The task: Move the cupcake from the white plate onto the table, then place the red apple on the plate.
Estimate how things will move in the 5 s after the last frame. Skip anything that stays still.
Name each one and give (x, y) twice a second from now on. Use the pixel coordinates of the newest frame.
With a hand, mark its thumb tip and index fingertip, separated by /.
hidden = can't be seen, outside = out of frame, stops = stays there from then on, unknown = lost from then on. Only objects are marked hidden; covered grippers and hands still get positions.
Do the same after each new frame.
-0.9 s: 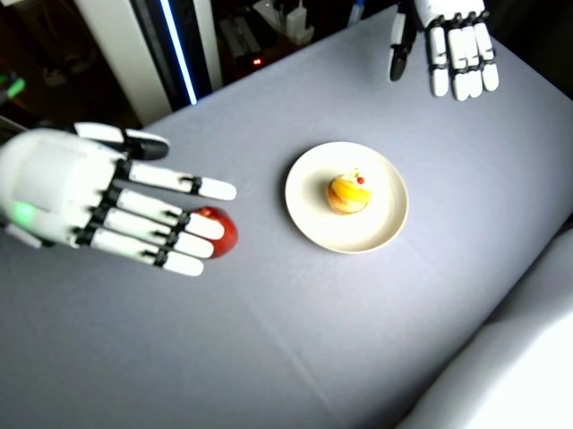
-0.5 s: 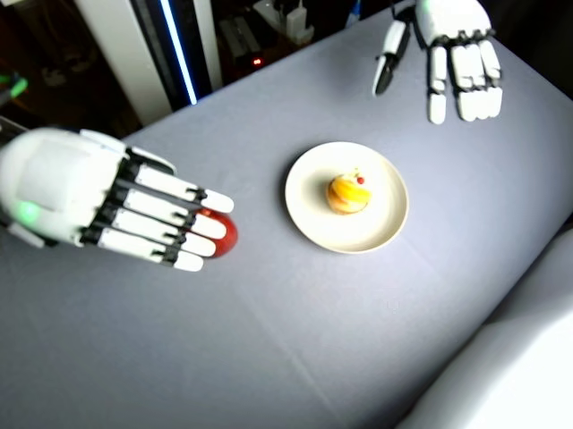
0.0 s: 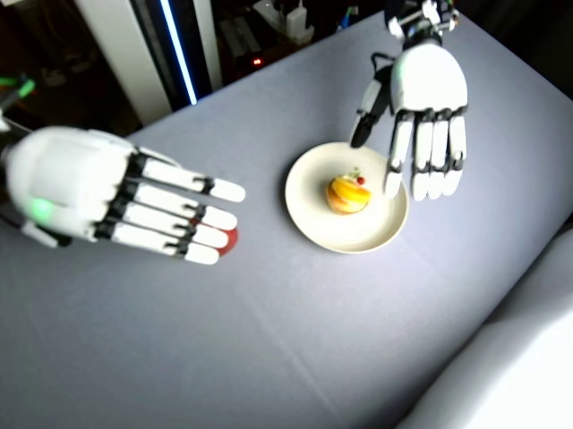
yellow frosted cupcake: (348, 193) (348, 193) (371, 173) (391, 135) (402, 112) stops
left robot hand: (181, 175)/(243, 194) (183, 173)/(251, 187) (182, 174)/(249, 189) (183, 174)/(247, 191) (185, 174)/(246, 193) (184, 175)/(245, 194) (181, 180)/(245, 195) (180, 191)/(246, 204) (183, 211)/(237, 232) (290, 180)/(330, 175) (333, 175)/(364, 163)
right robot hand: (355, 146)/(390, 196) (325, 168)/(347, 223) (357, 164)/(374, 192) (377, 127)/(397, 151) (389, 103)/(406, 126) (383, 101)/(414, 132) (375, 91)/(422, 120) (364, 71)/(427, 88) (364, 65)/(428, 75) (364, 61)/(432, 68) (364, 63)/(428, 65)

